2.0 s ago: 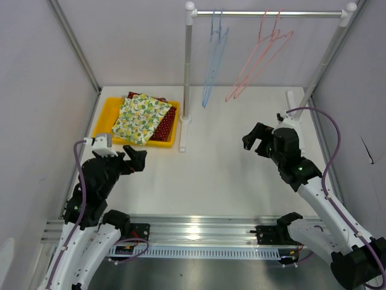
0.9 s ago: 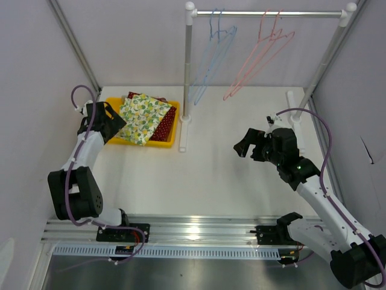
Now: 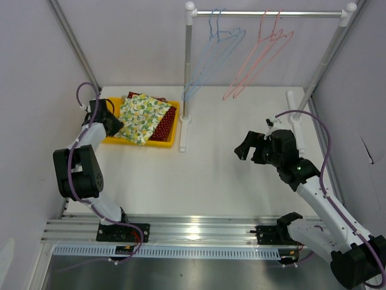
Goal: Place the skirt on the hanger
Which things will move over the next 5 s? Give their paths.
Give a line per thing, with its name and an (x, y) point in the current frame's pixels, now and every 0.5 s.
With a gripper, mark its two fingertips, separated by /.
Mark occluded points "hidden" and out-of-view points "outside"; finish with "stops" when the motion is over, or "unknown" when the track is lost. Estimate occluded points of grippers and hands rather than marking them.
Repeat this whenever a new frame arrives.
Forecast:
lemon-print skirt: (141, 118) (142, 118) (155, 118) (169, 146) (185, 164) (192, 173) (191, 173) (197, 171) (206, 172) (212, 174) (216, 180)
robot's left gripper: (119, 130)/(122, 127) (122, 122)/(122, 122) (163, 127)/(163, 127) (203, 179)/(203, 179) (210, 177)/(225, 181) (163, 174)/(178, 171) (153, 184)/(165, 179) (166, 178)/(166, 178) (189, 159)/(189, 159) (183, 154)/(197, 155) (210, 170)/(224, 176)
robot's right gripper: (236, 150)/(254, 152) (236, 150)/(254, 153) (237, 146)/(255, 149) (241, 148)/(260, 151) (243, 156)/(261, 160) (212, 169)/(228, 167) (193, 178)/(204, 174) (227, 166)/(227, 166) (240, 187)/(240, 187) (219, 191)/(237, 191) (247, 167)/(265, 174)

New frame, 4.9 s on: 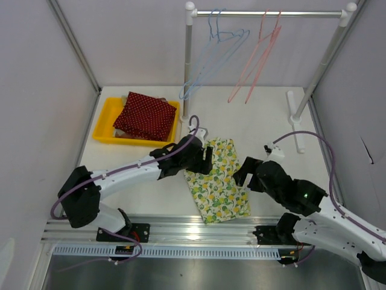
lemon-print skirt: (216, 180) (215, 179) (214, 179) (214, 179) (209, 179) (206, 180) (203, 182) (203, 182) (217, 173) (234, 164) (233, 166)
robot's left gripper: (197, 164)/(211, 168) (227, 190)/(241, 197) (227, 199)/(241, 207) (233, 202)/(242, 207) (224, 199)/(224, 199) (197, 193)/(197, 193) (166, 203)/(166, 203) (160, 204)/(160, 204) (174, 189)/(174, 189) (190, 184)/(192, 183) (183, 176)/(198, 174)
robot's right gripper: (234, 175)/(253, 179) (261, 162)/(275, 172) (257, 165)/(271, 173) (257, 166)/(270, 175) (254, 168)/(268, 176) (236, 190)/(250, 194) (226, 185)/(241, 188) (226, 177)/(226, 177) (260, 165)/(260, 165) (271, 164)/(276, 168) (269, 152)/(283, 161)

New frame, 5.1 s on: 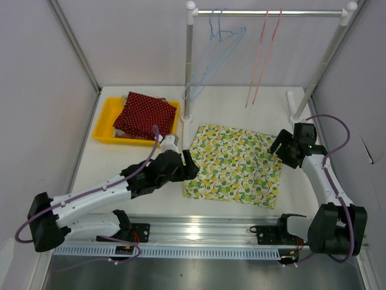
blue wire hanger: (210, 57) (210, 57) (210, 57) (210, 57) (210, 56) (210, 52) (206, 52) (197, 65) (184, 87) (180, 123) (205, 173)
robot's left gripper: (183, 171)/(198, 169) (169, 86)/(188, 86) (186, 57)/(201, 60) (196, 57)/(207, 61) (202, 57)/(206, 58) (206, 54)/(206, 54) (200, 52)/(200, 52) (191, 67)/(191, 67) (177, 90)/(177, 90) (171, 127)/(171, 127) (198, 170)/(198, 170)
robot's right gripper: (268, 151)/(283, 161) (261, 146)/(276, 154) (258, 143)/(273, 150) (257, 142)/(272, 150) (258, 143)/(273, 149) (258, 143)/(273, 150) (258, 143)/(274, 150) (259, 144)/(275, 150) (260, 145)/(275, 151) (258, 148)/(274, 154) (247, 153)/(264, 156)

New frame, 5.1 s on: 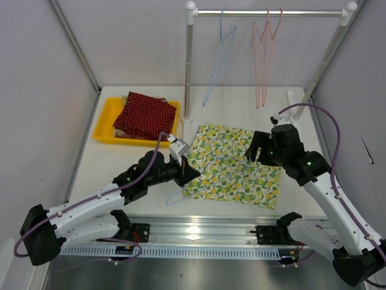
blue wire hanger: (208, 179) (224, 191) (233, 196) (233, 193) (230, 190) (225, 188) (223, 186) (225, 185) (227, 184) (227, 183) (225, 180)
robot's left gripper: (200, 173)/(200, 173) (218, 189)/(218, 189) (224, 193)/(224, 193) (220, 186)/(220, 186) (217, 185)/(217, 185) (213, 182)/(213, 182) (209, 180)/(209, 180) (212, 180)/(212, 180) (214, 178)/(214, 178) (214, 177)/(214, 177) (212, 173)/(212, 173)
robot's right gripper: (247, 153)/(264, 156) (242, 167)/(257, 168) (241, 178)/(254, 179) (239, 189)/(251, 189) (234, 191)/(248, 192) (225, 193)/(239, 192) (215, 198)/(230, 194) (227, 193)/(244, 193) (236, 196)/(252, 197) (244, 197)/(246, 198) (246, 196)/(247, 196)

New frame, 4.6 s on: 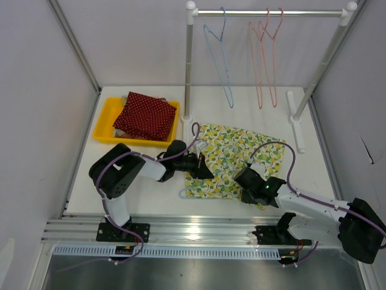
lemon-print skirt: (234, 166) (238, 165) (241, 165) (241, 165) (241, 165) (240, 165) (238, 166) (235, 169) (229, 173) stops
blue wire hanger: (227, 183) (225, 179) (221, 176) (221, 176) (221, 175) (223, 174) (223, 174) (223, 172) (224, 170) (224, 166) (224, 163)
robot's left gripper: (214, 176)/(214, 176) (211, 171)/(211, 171) (209, 169)/(209, 169) (208, 169)/(208, 169) (210, 168)/(210, 168) (210, 167)/(210, 167) (210, 168)/(210, 168) (211, 166)/(211, 166) (210, 167)/(210, 167) (210, 161)/(210, 161) (210, 157)/(210, 157)
robot's right gripper: (245, 197)/(246, 197) (246, 195)/(248, 196) (245, 197)/(251, 198) (220, 192)/(235, 190) (189, 186)/(203, 181) (187, 185)/(196, 182) (192, 182)/(194, 182) (194, 192)/(195, 192) (195, 210)/(196, 210) (194, 216)/(196, 215) (194, 216)/(207, 207)

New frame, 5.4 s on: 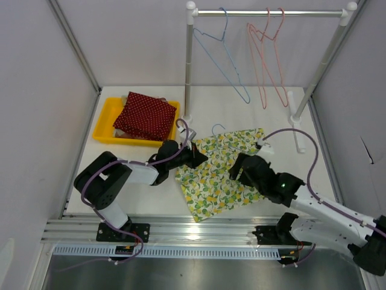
lemon-print skirt: (224, 172) (230, 168) (232, 168) (234, 166) (237, 164) (236, 163) (221, 165) (204, 174) (180, 149) (192, 123) (198, 104)
blue wire hanger: (221, 161) (228, 157) (232, 155) (234, 153) (238, 146) (234, 140) (220, 143) (205, 148) (178, 125) (189, 91) (198, 69)
robot's left gripper: (207, 157)/(207, 157) (215, 153)/(215, 153) (218, 152)/(218, 152) (220, 151)/(220, 151) (227, 145)/(227, 145) (224, 135)/(224, 135) (209, 141)/(209, 141) (191, 151)/(191, 151) (173, 122)/(173, 122) (188, 87)/(188, 87) (201, 58)/(201, 58)
robot's right gripper: (230, 171)/(246, 175) (267, 174)/(278, 184) (277, 183)/(286, 195) (286, 185)/(286, 185) (286, 188)/(286, 188) (285, 184)/(287, 187) (285, 160)/(293, 172) (278, 146)/(288, 156) (259, 145)/(273, 151) (261, 138)/(276, 143) (262, 137)/(277, 141)

